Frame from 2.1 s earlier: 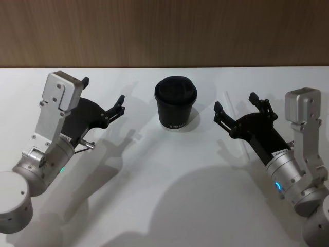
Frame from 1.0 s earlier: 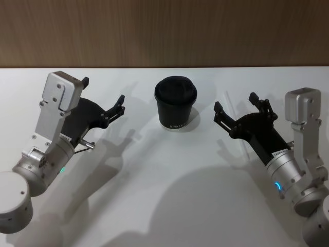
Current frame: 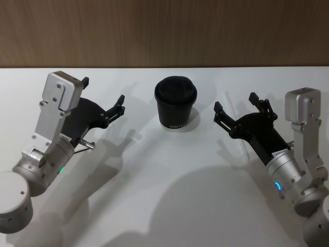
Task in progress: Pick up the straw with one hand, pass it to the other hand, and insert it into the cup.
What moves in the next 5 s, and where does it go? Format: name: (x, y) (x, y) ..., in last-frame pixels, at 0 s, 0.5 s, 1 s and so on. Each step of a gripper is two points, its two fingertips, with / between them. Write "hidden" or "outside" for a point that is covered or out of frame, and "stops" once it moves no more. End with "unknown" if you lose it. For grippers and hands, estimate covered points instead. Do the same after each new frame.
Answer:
robot's right gripper: (218, 104)/(252, 95) (218, 104)/(252, 95) (215, 112)/(249, 101) (216, 117)/(249, 107) (219, 123)/(251, 112) (221, 127)/(253, 116) (225, 130)/(256, 121) (227, 132)/(258, 124) (227, 134)/(258, 126) (227, 136)/(257, 127) (226, 136)/(256, 128)

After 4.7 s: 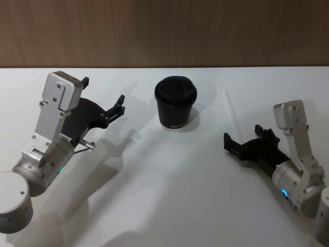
translucent white straw: (237, 125) (237, 125) (237, 125) (237, 125) (232, 125) (231, 124) (231, 117) (229, 97) (220, 84) (209, 76) (196, 75)
robot's right gripper: (227, 136)/(257, 127) (226, 137)/(256, 128) (225, 138)/(255, 129) (229, 137)/(249, 131) (236, 136)/(242, 134) (240, 135)/(241, 135) (239, 129)/(240, 129) (241, 110)/(242, 110) (240, 93)/(242, 91) (229, 91)/(230, 89) (220, 87)/(221, 85)

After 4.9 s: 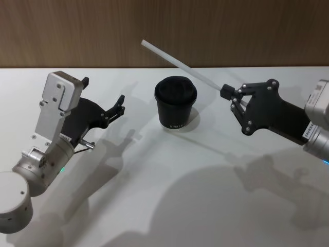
translucent white straw: (198, 76) (189, 71) (180, 65) (175, 62) stops
robot's left gripper: (87, 79)/(121, 97) (87, 79)/(121, 97) (89, 75)/(123, 94) (97, 60)/(131, 77) (110, 50)/(141, 67) (124, 50)/(149, 71) (131, 51)/(148, 70) (129, 43)/(145, 51) (137, 42)/(152, 44) (143, 41)/(155, 40) (147, 38)/(158, 36)
robot's right gripper: (222, 89)/(223, 87) (209, 82)/(210, 80) (204, 79)/(205, 78) stops

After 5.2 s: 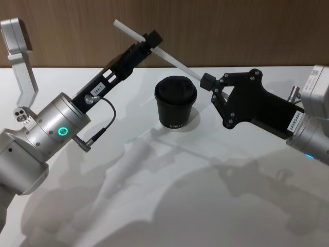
translucent white straw: (174, 62) (174, 62) (173, 63) (173, 63) (173, 65) (173, 68) (169, 58) (166, 49) (163, 39) stops
robot's left gripper: (149, 37)/(158, 34) (152, 36)/(156, 35) (152, 37)/(152, 36) (151, 37)/(151, 37) (152, 38)/(152, 37) (159, 42)/(160, 42) (162, 36)/(163, 36) (162, 17)/(163, 18) (164, 12)/(165, 13) (165, 12)/(166, 13) (166, 16)/(167, 17)
robot's right gripper: (202, 79)/(203, 77) (202, 79)/(203, 77) (202, 79)/(203, 77) (201, 79)/(203, 76) (193, 86)/(205, 66) (188, 96)/(212, 57) stops

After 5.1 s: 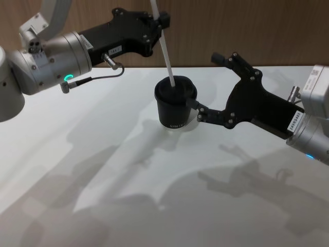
translucent white straw: (163, 41) (162, 41) (160, 41) (159, 43) (158, 49) (160, 59) (159, 70) (160, 74) (160, 78) (160, 82) (160, 82)
robot's left gripper: (166, 16)/(167, 17) (166, 18)/(167, 19) (165, 18)/(166, 19) (163, 20)/(164, 21) (163, 27)/(164, 28) (164, 38)/(165, 39) (162, 48)/(165, 50) (157, 47)/(171, 57) (151, 43)/(177, 63) (151, 48)/(176, 68) (147, 53)/(172, 73)
robot's right gripper: (188, 98)/(213, 56) (188, 98)/(213, 56) (188, 98)/(213, 56) (188, 98)/(213, 56) (188, 98)/(213, 56) (188, 98)/(213, 56) (188, 98)/(213, 56) (188, 98)/(213, 56) (188, 90)/(215, 50) (195, 61)/(228, 31) (202, 44)/(237, 31)

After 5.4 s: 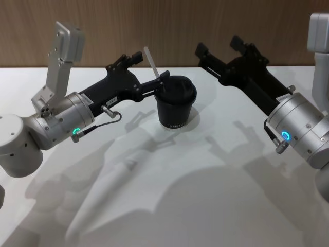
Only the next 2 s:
robot's right gripper: (199, 47)/(234, 39) (197, 52)/(230, 45) (196, 54)/(229, 47) stops

